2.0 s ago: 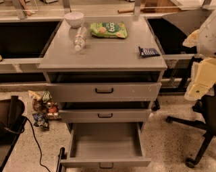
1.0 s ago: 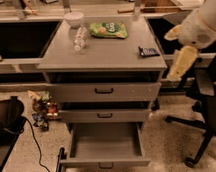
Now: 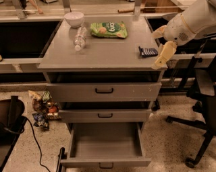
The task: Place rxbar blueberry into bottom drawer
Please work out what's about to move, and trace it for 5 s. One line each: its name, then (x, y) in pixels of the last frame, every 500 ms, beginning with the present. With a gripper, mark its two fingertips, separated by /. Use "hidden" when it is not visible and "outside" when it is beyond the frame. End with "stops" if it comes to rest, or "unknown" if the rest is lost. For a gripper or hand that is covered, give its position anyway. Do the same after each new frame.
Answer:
white gripper with yellow fingers: (155, 68)/(153, 36) (156, 63)/(153, 34) (154, 59)/(154, 32) (152, 59)/(154, 33) (149, 60)/(154, 35) (146, 61)/(153, 36) (142, 62)/(153, 38) (143, 61)/(154, 39) (144, 61)/(155, 41) (143, 60)/(154, 43) (142, 58)/(150, 45)

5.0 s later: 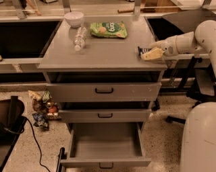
dark blue snack bar: (148, 52) (144, 51) (139, 46) (136, 43) (133, 44) (131, 49) (131, 60) (129, 76) (129, 83) (130, 91) (132, 104)
white gripper with yellow fingers: (142, 58)/(150, 45) (143, 55)/(148, 47) (141, 49)/(144, 42) (137, 45)/(141, 37) (135, 48)/(139, 38) (134, 52)/(137, 41) (134, 63)/(134, 51) (131, 79)/(131, 69) (131, 86)/(131, 76) (133, 94)/(133, 85) (134, 109)/(135, 99)

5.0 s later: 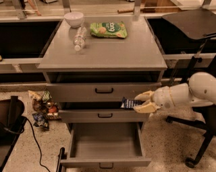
dark blue snack bar: (132, 104) (133, 110) (133, 117) (131, 127) (125, 137) (119, 138) (109, 139) (101, 141) (95, 143) (93, 144) (94, 147)
white gripper with yellow fingers: (134, 109)/(135, 99) (136, 114)/(137, 105) (135, 122)/(138, 113) (132, 130)/(135, 123) (125, 141)/(129, 135) (120, 141)/(124, 135) (110, 142)/(114, 137) (102, 144)/(106, 139) (96, 146)/(100, 141) (93, 146)/(98, 142) (92, 148)/(100, 141)

